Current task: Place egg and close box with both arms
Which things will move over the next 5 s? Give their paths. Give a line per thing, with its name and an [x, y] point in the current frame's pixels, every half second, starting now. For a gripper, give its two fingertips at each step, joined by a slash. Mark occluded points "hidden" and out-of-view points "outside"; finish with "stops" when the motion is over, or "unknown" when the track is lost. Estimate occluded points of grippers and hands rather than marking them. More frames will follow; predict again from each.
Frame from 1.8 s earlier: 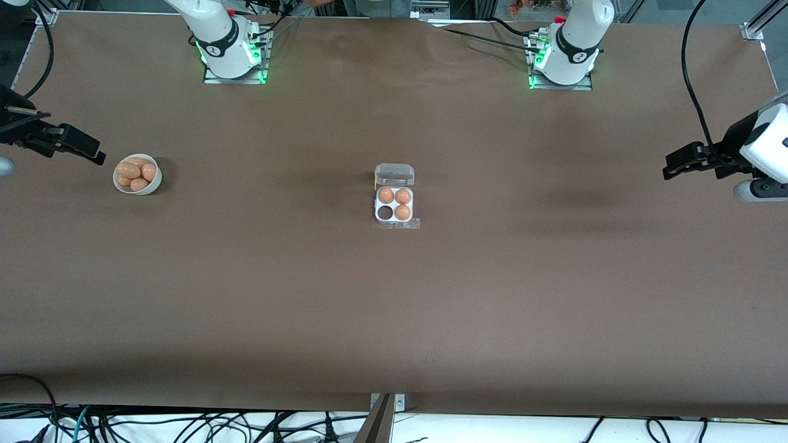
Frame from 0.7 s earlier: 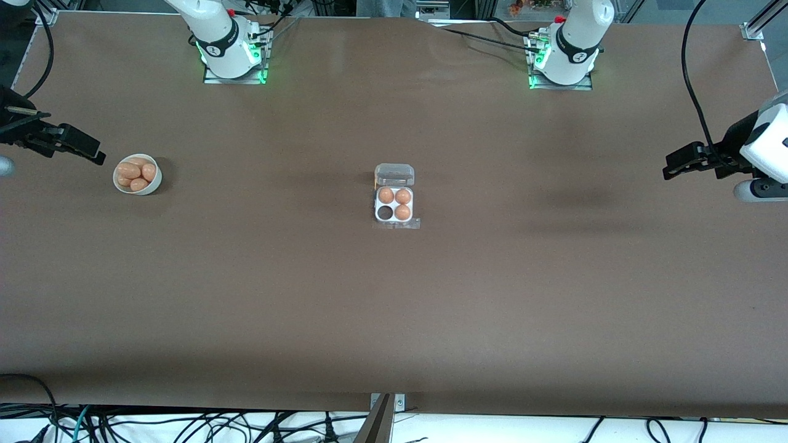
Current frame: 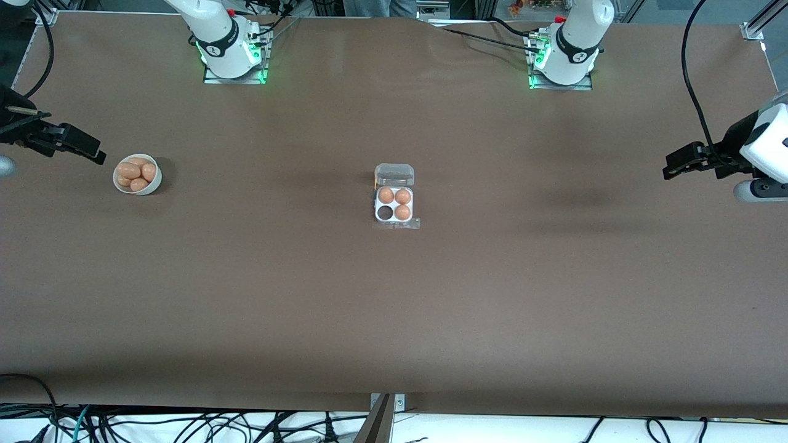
brown egg: [129, 171] [129, 171] [129, 171] [129, 171] [129, 171] [129, 171] [129, 171] [129, 171] [129, 171] [129, 171] [149, 176]
robot's right gripper: [56, 153]/[102, 160] [57, 151]/[103, 158] [63, 151]/[108, 156] [53, 165]/[91, 169] [78, 173]/[111, 173] [99, 174]/[129, 172] [108, 173]/[137, 171] [113, 170]/[138, 169] stops

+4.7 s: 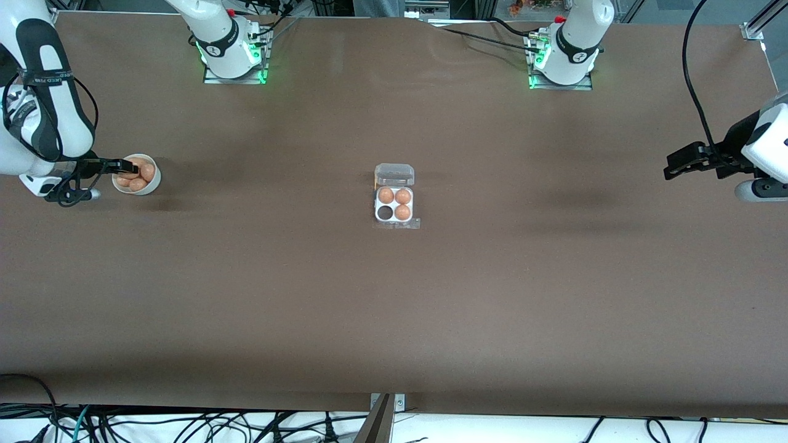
brown egg: [129, 171] [160, 179] [190, 187] [207, 192] hidden hidden hidden hidden hidden [385, 212] [385, 212]
robot's right gripper: [121, 170]/[136, 170] [117, 171]/[132, 171] [143, 187]/[160, 189] [235, 191]/[253, 195] [323, 193]/[341, 198] [370, 195]/[386, 200] [377, 196]/[393, 200] [377, 197]/[393, 202] [376, 201]/[393, 206] [370, 202]/[401, 211] [345, 224]/[377, 236]

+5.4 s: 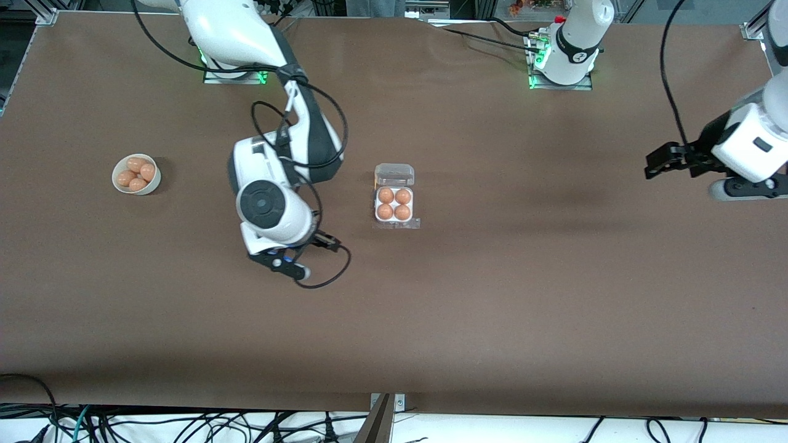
robot's left gripper: [647, 173]/[690, 171] [567, 161]/[589, 158] [500, 136]/[512, 134] [446, 127]/[453, 126] [409, 135]/[412, 135] [400, 138]/[402, 138] [394, 149]/[396, 148] [392, 166]/[395, 165] [400, 185]/[407, 184] [437, 220]/[470, 209] [540, 250]/[579, 231]
robot's right gripper: [294, 230]/[327, 244] [217, 240]/[254, 250] [142, 220]/[184, 228] [64, 166]/[107, 177] [62, 148]/[106, 158] [69, 152]/[113, 161] stops

